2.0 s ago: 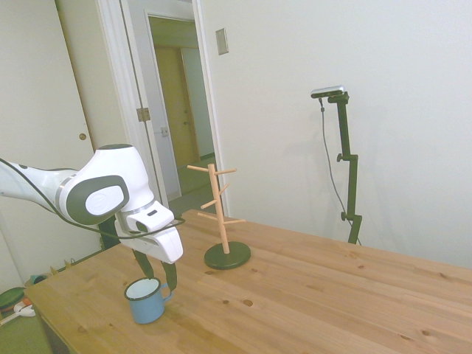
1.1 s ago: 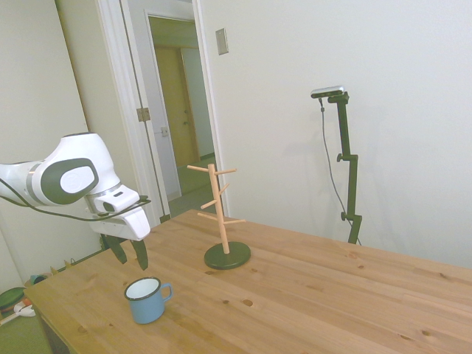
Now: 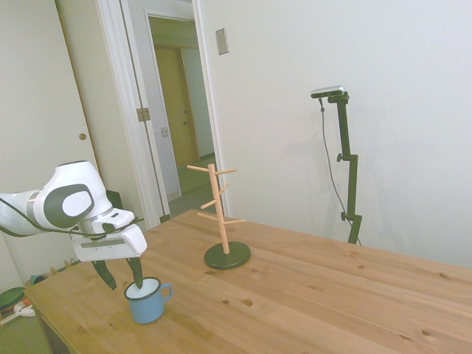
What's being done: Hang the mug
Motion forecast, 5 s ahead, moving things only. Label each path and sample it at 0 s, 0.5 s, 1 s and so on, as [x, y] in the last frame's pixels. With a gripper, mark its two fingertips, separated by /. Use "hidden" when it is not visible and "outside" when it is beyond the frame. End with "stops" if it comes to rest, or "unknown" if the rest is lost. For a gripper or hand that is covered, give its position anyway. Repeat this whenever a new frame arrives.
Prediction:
blue enamel mug: [146, 300] [145, 299] [145, 299] [145, 299] [141, 299] [143, 291] [146, 283] [157, 254] [170, 228] [178, 210] [187, 201]
gripper: [139, 284]/[115, 286] [137, 290]/[112, 293] [137, 292]/[112, 296] [136, 293]/[116, 297] [131, 295]/[122, 296] [128, 297]/[127, 297] [132, 287]/[132, 287] [145, 244]/[145, 244] [159, 225]/[159, 225] [168, 207]/[168, 207] [177, 198]/[177, 198]

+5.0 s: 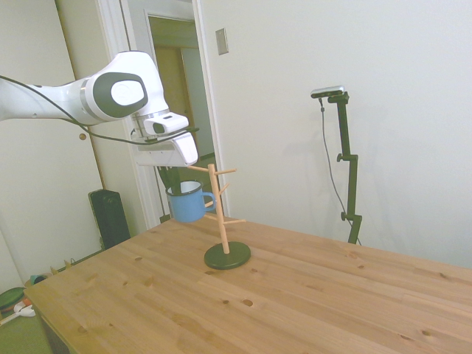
blue enamel mug: [187, 201] [188, 201] [188, 201] [189, 201] [187, 202] [186, 203] [185, 204] [188, 205] [189, 209] [191, 210] [212, 225]
gripper: [177, 198]/[177, 198] [179, 197]/[179, 197] [177, 199]/[177, 199] [179, 198]/[179, 198] [177, 198]/[177, 198] [175, 199]/[175, 199] [175, 200]/[175, 200] [178, 201]/[178, 201] [179, 206]/[179, 206] [181, 207]/[181, 207] [183, 207]/[181, 207]

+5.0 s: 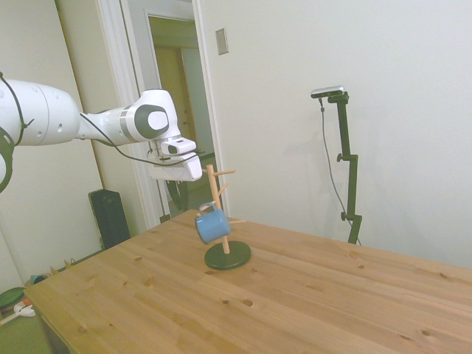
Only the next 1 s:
gripper: [183, 207]/[181, 207] [187, 207]/[179, 206] [171, 212]/[155, 209]

